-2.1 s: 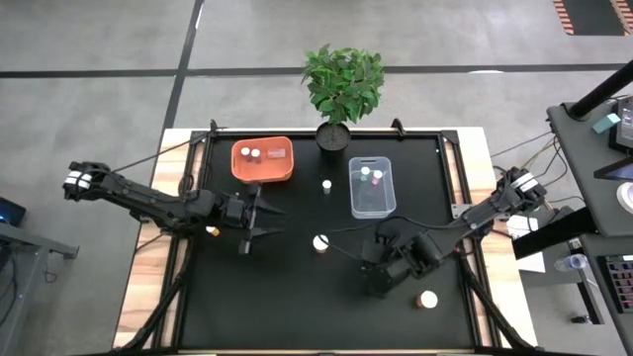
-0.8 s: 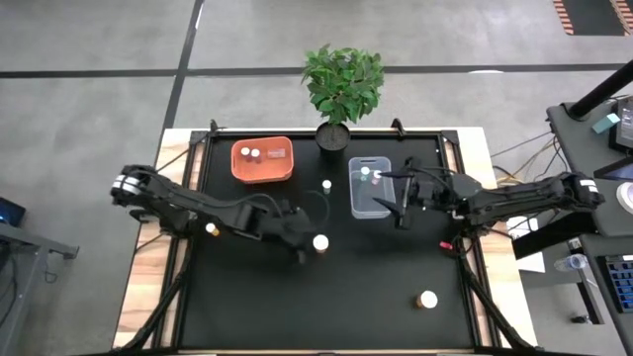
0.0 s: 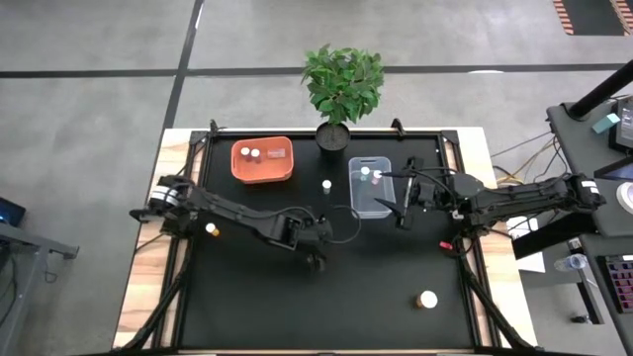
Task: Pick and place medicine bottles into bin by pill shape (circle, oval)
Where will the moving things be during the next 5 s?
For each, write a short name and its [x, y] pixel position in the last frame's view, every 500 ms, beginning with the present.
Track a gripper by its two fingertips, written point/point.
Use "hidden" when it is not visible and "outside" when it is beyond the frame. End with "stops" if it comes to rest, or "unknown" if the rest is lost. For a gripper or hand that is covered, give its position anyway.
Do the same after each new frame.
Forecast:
left gripper: [324, 234]/[319, 253] [322, 238]/[318, 252] [307, 205]/[305, 219] [292, 172]/[291, 185] [258, 154]/[264, 166] [248, 154]/[256, 165] [249, 159]/[256, 170] [248, 160]/[256, 171] [248, 160]/[256, 171] [247, 157]/[259, 173] [259, 155]/[270, 173]

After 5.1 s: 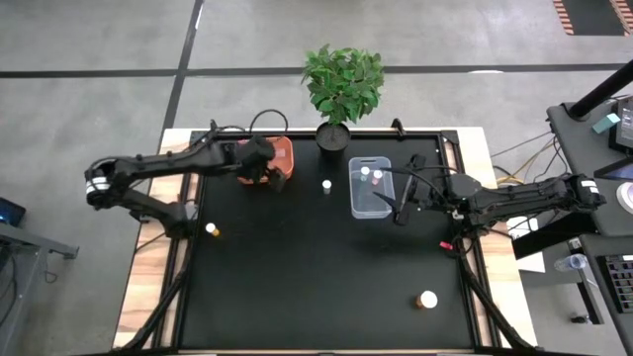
left gripper: [262, 155]/[272, 173] [263, 218]/[257, 236] [255, 241]/[243, 260] [240, 238]/[230, 258] [237, 225]/[230, 245] [232, 215]/[225, 236] [221, 220]/[209, 238] [219, 223]/[207, 239] stops
right gripper: [380, 169]/[372, 192] [379, 175]/[373, 198] [378, 183]/[375, 207] [378, 193]/[378, 218] [361, 195]/[359, 219] [346, 198]/[342, 221] [338, 200]/[335, 223] stops

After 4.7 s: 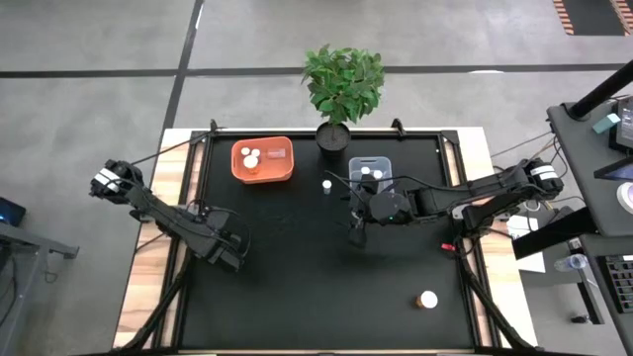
slim orange bottle with white cap: hidden hidden hidden hidden hidden [260, 233] [314, 234] [344, 233] [347, 233] [348, 234] hidden
left gripper: [220, 224]/[209, 238] [218, 226]/[210, 237] [217, 227]/[210, 236] [217, 227]/[211, 235] [218, 227]/[212, 235] [256, 230]/[252, 238] [318, 230]/[317, 238] [346, 229]/[345, 237] [347, 229]/[346, 237] [348, 229]/[347, 238] [333, 220]/[332, 234]
right gripper: [337, 199]/[334, 222] [337, 199]/[334, 222] [337, 199]/[334, 222] [338, 199]/[335, 222] [338, 199]/[335, 222] [352, 199]/[348, 222] [369, 202]/[368, 226] [365, 220]/[367, 243] [351, 226]/[353, 247] [350, 231]/[351, 239] [354, 222]/[355, 230]

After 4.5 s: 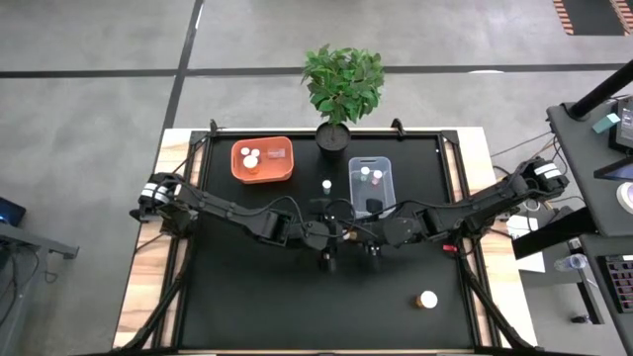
slim orange bottle with white cap: [348, 234] hidden hidden hidden hidden hidden [363, 197] hidden hidden [364, 197] [364, 197]
left gripper: [348, 229]/[347, 238] [333, 220]/[332, 234] [318, 211]/[317, 229] [304, 203]/[303, 225] [298, 200]/[297, 222] stops
right gripper: [350, 231]/[351, 239] [354, 222]/[355, 230] [357, 212]/[358, 220] [360, 203]/[361, 211] [362, 195]/[362, 203] [363, 192]/[363, 200] [363, 192]/[363, 201] [360, 190]/[359, 204] [343, 194]/[342, 212] [334, 200]/[334, 217] [333, 201]/[334, 218]

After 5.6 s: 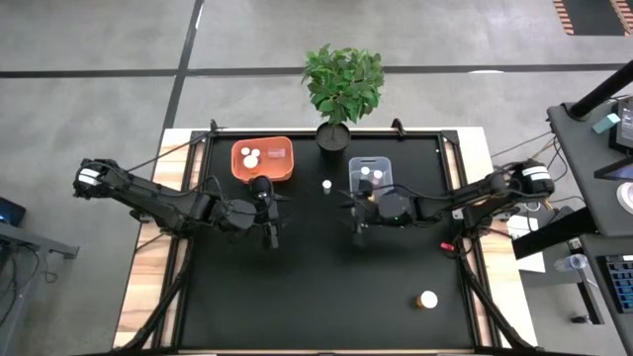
small clear bottle with white cap: [326, 187] [326, 187] [326, 187] hidden hidden [326, 187] [327, 187] [328, 187] [318, 177] [288, 153] [276, 154]
left gripper: [294, 199]/[293, 221] [301, 201]/[300, 223] [326, 203]/[325, 225] [327, 186]/[328, 206] [327, 179]/[330, 198] [326, 180]/[330, 196] [327, 183]/[330, 193] [328, 184]/[330, 192] [318, 173]/[320, 181] [285, 150]/[290, 157] [273, 151]/[278, 158]
right gripper: [338, 205]/[340, 222] [358, 197]/[356, 213] [371, 192]/[369, 208] stops

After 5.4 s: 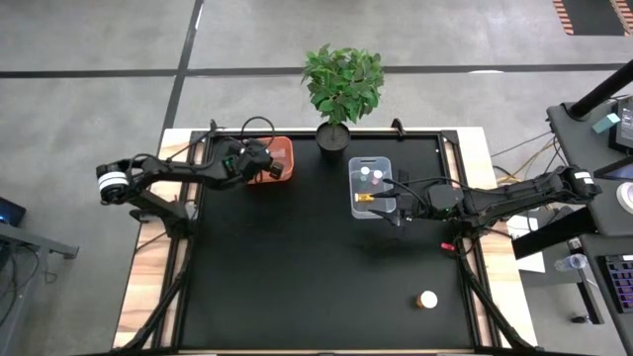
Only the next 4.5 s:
left gripper: [264, 152]/[269, 159] [265, 153]/[270, 160] [266, 154]/[271, 161] [267, 155]/[272, 162] [268, 157]/[273, 164] [269, 157]/[274, 164] [269, 157]/[274, 164] [269, 154]/[277, 165] [269, 149]/[280, 163] [273, 150]/[284, 162]

